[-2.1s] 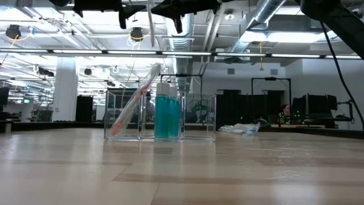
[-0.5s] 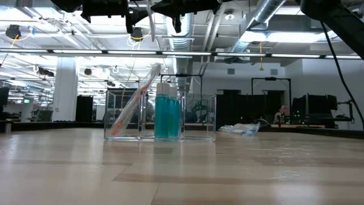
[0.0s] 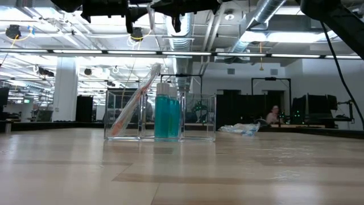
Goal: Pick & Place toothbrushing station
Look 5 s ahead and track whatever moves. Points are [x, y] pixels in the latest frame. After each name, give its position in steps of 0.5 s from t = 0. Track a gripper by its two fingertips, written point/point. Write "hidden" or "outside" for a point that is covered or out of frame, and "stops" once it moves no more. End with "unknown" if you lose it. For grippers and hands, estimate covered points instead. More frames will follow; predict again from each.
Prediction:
wrapped orange toothbrush: [151, 13] [151, 15] [152, 18] [146, 18] [147, 12] [149, 12] [151, 14] [154, 17] [148, 37] [132, 55] [120, 73]
robot's left gripper: [153, 9]/[152, 2] [152, 6]/[152, 3] [152, 5]/[151, 4] [146, 8]/[146, 7] [148, 3]/[147, 1] [166, 6]/[165, 4] [164, 1]/outside outside [155, 4]/[156, 2] [140, 8]/[140, 6] [130, 29]/[129, 27]
robot's right gripper: [152, 8]/[152, 8] [151, 7]/[151, 7] [151, 5]/[152, 6] [162, 2]/[163, 15] outside/[187, 2] outside/[195, 3] outside outside outside outside outside

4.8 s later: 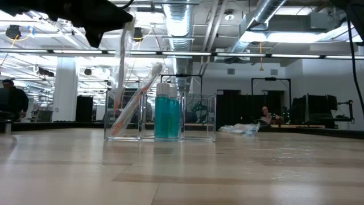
wrapped orange toothbrush: [122, 65] [117, 84] [118, 85] [120, 86] [125, 88] stops
robot's left gripper: [133, 23]/[132, 21] [125, 41]/[124, 39] [125, 44]/[124, 42] [124, 50]/[122, 44] [128, 48]/[125, 32] [143, 32]/[144, 18] [162, 23]/[165, 12] [160, 38]/[164, 29] [166, 49]/[167, 40] stops
robot's right gripper: outside outside outside outside outside outside [211, 26]/[215, 30] [216, 77]/[222, 80] [219, 91]/[227, 93] [223, 110]/[231, 112] [229, 116]/[235, 117]

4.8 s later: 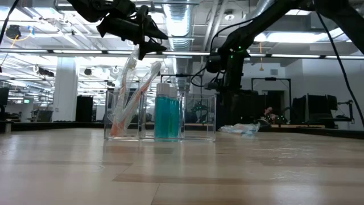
wrapped orange toothbrush with yellow head: [241, 128] [241, 128] [241, 128] [241, 128] [241, 128] [241, 128] [233, 119] [219, 104] [205, 88] [177, 48] [165, 24]
robot's left gripper: [166, 48]/[167, 38] [166, 48]/[167, 38] [166, 48]/[167, 38] [165, 48]/[166, 38] [163, 49]/[164, 39] [163, 49]/[164, 39] [163, 49]/[164, 39] [163, 49]/[164, 39] [160, 48]/[162, 39] [151, 31]/[150, 21] [154, 15]/[152, 4]
robot's right gripper: [224, 115]/[231, 116] [232, 121]/[239, 122] [230, 125]/[236, 126] [230, 126]/[237, 127] [233, 126]/[233, 127] [230, 125]/[235, 126] [236, 131]/[241, 132] [235, 131]/[235, 131] [205, 94]/[205, 94] [172, 40]/[172, 40] [164, 20]/[164, 20]

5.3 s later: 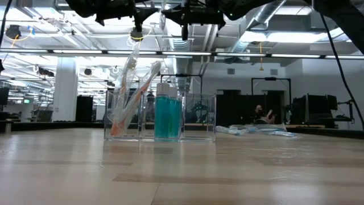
wrapped orange toothbrush with yellow head: [163, 15] [158, 11] [158, 11] [158, 11] [157, 9] [156, 8] [154, 9] [147, 15] [145, 17] [154, 16] [152, 21]
robot's left gripper: [158, 9]/outside [160, 9]/outside [162, 0]/outside outside outside outside outside [151, 4]/[150, 4] [150, 1]/[150, 1] [170, 0]/outside outside
robot's right gripper: [162, 12]/[162, 13] [158, 5]/[158, 5] [159, 6]/[159, 6] [159, 5]/[159, 5] [158, 1]/[158, 1] [158, 0]/[158, 0] outside/[158, 1] [170, 1]/[169, 15] [194, 1]/[195, 7] [208, 7]/[209, 12] outside/[212, 3]

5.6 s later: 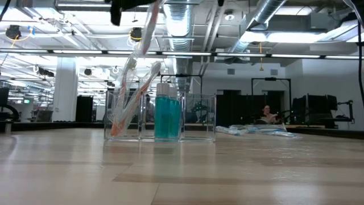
wrapped orange toothbrush: [125, 88] [124, 89] [123, 89] [121, 91] stops
wrapped orange toothbrush with yellow head: [149, 27] [138, 47] [128, 67] [129, 77] [131, 81] [138, 88] stops
robot's left gripper: outside [145, 31]/[145, 31] [137, 45]/[137, 45] [144, 58]/[144, 58] [145, 54]/[145, 47] [147, 39]/[147, 22] [154, 1]/outside [173, 15]/[174, 1] [171, 29]/[173, 19] [161, 34]/[162, 26] [156, 31]/[155, 23]
robot's right gripper: outside outside outside outside outside outside outside outside outside [213, 33]/[217, 37] [199, 62]/[205, 67]

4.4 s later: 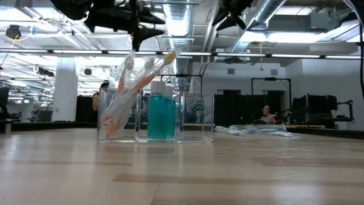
wrapped blue toothbrush: [229, 131] [229, 131] [229, 131] [229, 131] [229, 131] [229, 131] [229, 131] [229, 131] [229, 131] [226, 129] [204, 103]
robot's left gripper: [164, 32]/[165, 23] [156, 32]/[155, 23] [159, 40]/[158, 32] [160, 46]/[160, 38] [160, 47]/[160, 39] [160, 47]/[160, 39] [160, 47]/[160, 39] [160, 47]/[160, 39] [161, 51]/[161, 44] stops
robot's right gripper: [213, 27]/[217, 31] [206, 66]/[212, 70] [211, 75]/[216, 78] [221, 101]/[230, 105] [217, 108]/[227, 113] [203, 97]/[209, 102] [214, 112]/[223, 117] [218, 114]/[226, 118] [215, 127]/[224, 131] [213, 127]/[214, 127] [198, 105]/[198, 105]

